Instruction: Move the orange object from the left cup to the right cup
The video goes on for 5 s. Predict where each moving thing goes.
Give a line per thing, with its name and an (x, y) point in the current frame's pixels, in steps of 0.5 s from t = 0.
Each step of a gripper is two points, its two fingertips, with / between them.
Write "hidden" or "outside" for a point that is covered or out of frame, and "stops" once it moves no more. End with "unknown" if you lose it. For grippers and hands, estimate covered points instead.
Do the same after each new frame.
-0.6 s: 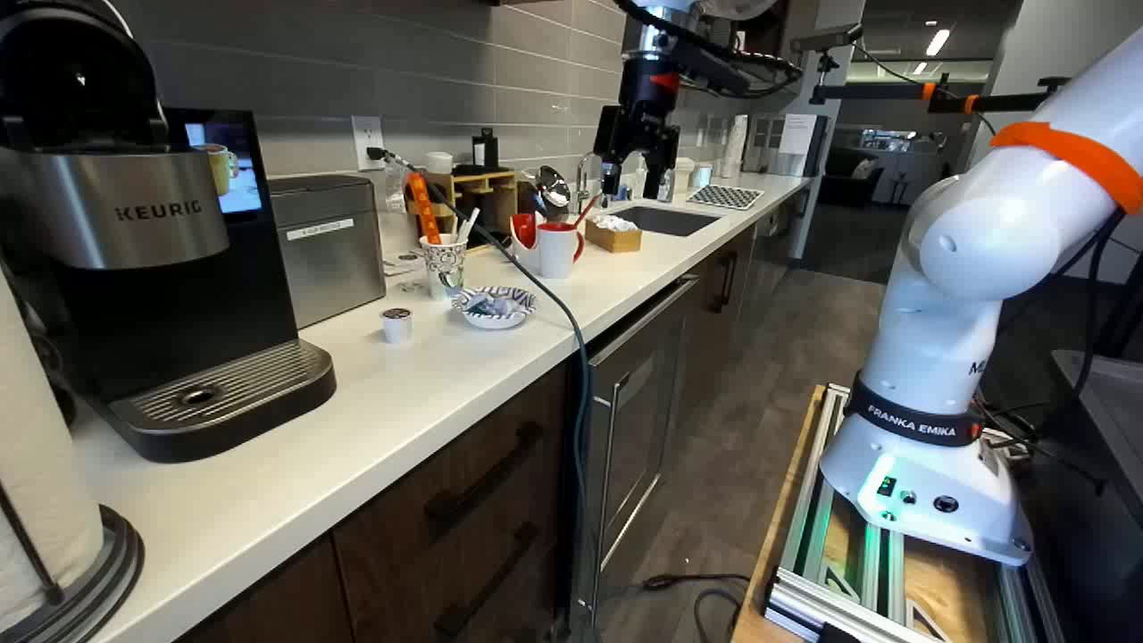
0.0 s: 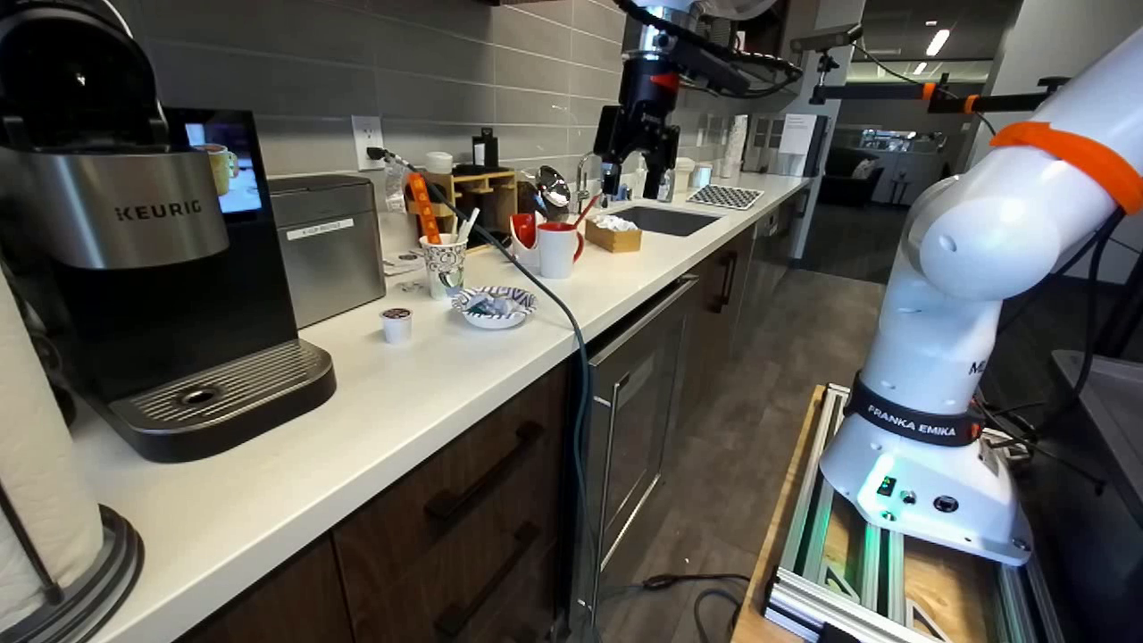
gripper: (649, 200)/(612, 197) (648, 200)/(612, 197) (580, 175)/(541, 169) (520, 150)/(484, 151) (516, 146)/(489, 144) (503, 129)/(482, 117) (491, 142)/(487, 121) (484, 162)/(480, 143) (443, 154)/(438, 142) (434, 162)/(426, 162) (427, 175)/(416, 178)

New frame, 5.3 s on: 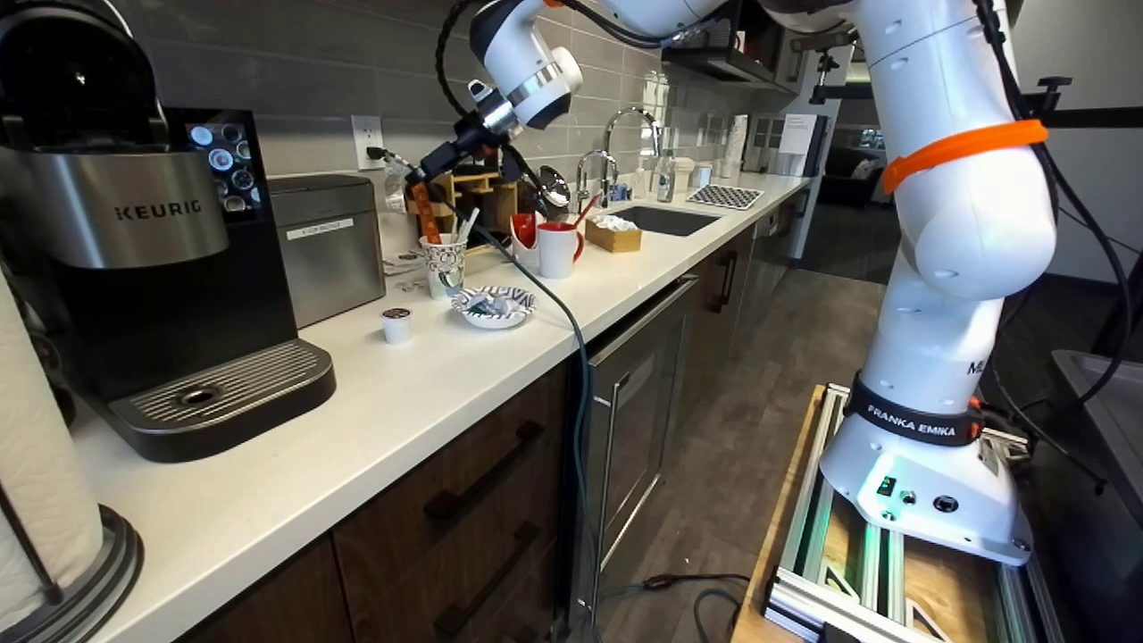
long flat orange stick: (430, 230) (431, 230) (436, 223) (437, 193) (446, 159) (477, 138) (529, 154) (563, 173) (566, 187) (568, 223) (568, 223)
gripper: (422, 181)/(410, 185) (417, 183)/(410, 185) (413, 175)/(412, 175) (414, 144)/(413, 144) (439, 92)/(438, 91) (495, 69)/(494, 67) (566, 90)/(564, 88) (575, 118)/(573, 118) (575, 126)/(571, 125) (562, 136)/(540, 130) (493, 167)/(463, 151)

